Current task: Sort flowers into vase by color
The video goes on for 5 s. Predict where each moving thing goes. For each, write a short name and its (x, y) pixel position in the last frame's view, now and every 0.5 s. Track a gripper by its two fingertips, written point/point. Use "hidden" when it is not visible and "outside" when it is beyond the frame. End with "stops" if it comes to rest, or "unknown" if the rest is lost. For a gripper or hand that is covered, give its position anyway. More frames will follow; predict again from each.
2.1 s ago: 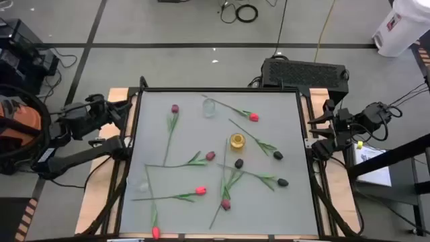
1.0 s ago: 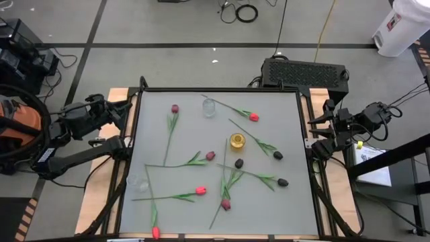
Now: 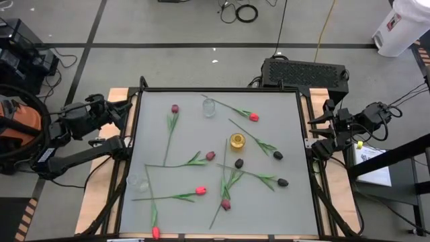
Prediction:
robot's left gripper: (129, 101)/(133, 104) (129, 101)/(133, 104) (129, 101)/(133, 104) (129, 101)/(133, 104) (129, 101)/(133, 104) (129, 101)/(133, 104) (129, 101)/(133, 104) (130, 103)/(134, 106) (130, 101)/(133, 102) (133, 101)/(134, 102) (140, 102)/(142, 104)
robot's right gripper: (309, 131)/(307, 124) (309, 131)/(307, 124) (311, 133)/(308, 128) (315, 124)/(311, 123) (299, 127)/(297, 124) (278, 125)/(278, 122) (264, 119)/(264, 117) (260, 103)/(264, 101) (253, 100)/(257, 97) (250, 103)/(254, 99) (246, 110)/(250, 106)

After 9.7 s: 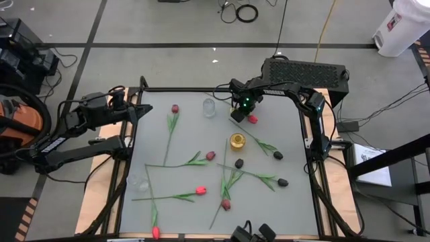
red tulip with green stem: (234, 108) (237, 106) (240, 104) (246, 100) (250, 99) (246, 107) (238, 118) (239, 137) (241, 150) (244, 159) (239, 167)
robot's left gripper: (151, 106)/(153, 107) (151, 106)/(153, 107) (150, 106)/(153, 107) (150, 106)/(153, 107) (152, 106)/(154, 107) (167, 108)/(167, 111) (178, 109)/(178, 112) (180, 109)/(180, 112) (186, 124)/(185, 128) (192, 132)/(191, 135) (193, 131)/(192, 134)
robot's right gripper: (245, 114)/(245, 114) (249, 114)/(249, 114) (249, 109)/(249, 109) (255, 106)/(255, 106) (263, 112)/(263, 112) (259, 122)/(259, 122) (250, 131)/(250, 131) (256, 152)/(256, 152) (260, 161)/(260, 161) (266, 168)/(266, 168) (260, 171)/(260, 171)

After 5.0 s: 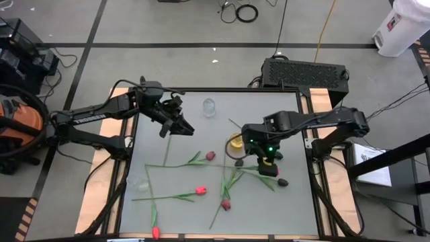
red tulip with green stem: (239, 167) (235, 162) (232, 156) (228, 151) (227, 150) (226, 149) stops
robot's left gripper: (193, 131)/(192, 134) (194, 131)/(193, 135) (208, 129)/(206, 133) (204, 135)/(202, 139) (204, 137)/(203, 142) (202, 139)/(202, 144) (202, 143)/(202, 149) (202, 141)/(202, 147) stops
robot's right gripper: (260, 171)/(260, 171) (244, 162)/(244, 162) (243, 158)/(243, 158) (249, 157)/(249, 157) (247, 156)/(247, 156) (245, 156)/(245, 156) (243, 156)/(243, 156) stops

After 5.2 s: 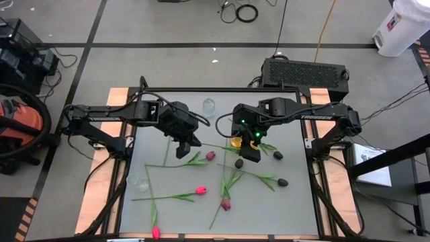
red tulip with green stem: (224, 147) (223, 147) (224, 145) (225, 120) (227, 86) (226, 58) (241, 65) (244, 66) (244, 67) (247, 69) (247, 71)
robot's left gripper: (200, 145)/(200, 145) (197, 145)/(197, 145) (198, 143)/(198, 143) (194, 125)/(194, 125) (194, 101)/(194, 101) (194, 85)/(194, 85) (206, 90)/(206, 90) (209, 92)/(209, 92) (210, 93)/(210, 93) stops
robot's right gripper: (240, 156)/(240, 154) (232, 154)/(232, 149) (232, 151)/(232, 144) (237, 135)/(237, 128) (250, 111)/(251, 103) (253, 96)/(254, 87) (235, 79)/(237, 71) (235, 73)/(236, 65) (238, 72)/(238, 64) (232, 75)/(233, 67) (230, 75)/(230, 72)

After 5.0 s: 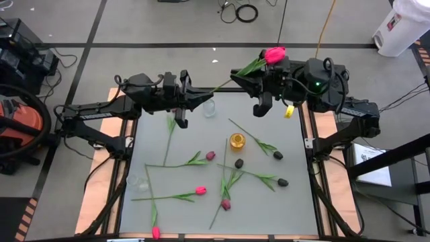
red tulip with green stem: (247, 71) (248, 71) (249, 74) (255, 78) (282, 83) (293, 89) (281, 96) (270, 103) (262, 107) (256, 110) (253, 112)
robot's left gripper: (212, 94)/(212, 94) (212, 94)/(212, 95) (213, 92)/(213, 98) (202, 93)/(203, 100) (175, 85)/(178, 91) (149, 83)/(153, 88) (144, 83)/(148, 87) stops
robot's right gripper: (230, 75)/(230, 72) (230, 75)/(230, 74) (228, 78)/(228, 78) (244, 75)/(244, 75) (272, 85)/(272, 85) (286, 95)/(286, 95) (269, 104)/(269, 104) (262, 101)/(262, 101) (250, 111)/(250, 111) (247, 110)/(247, 110) (244, 113)/(244, 113)

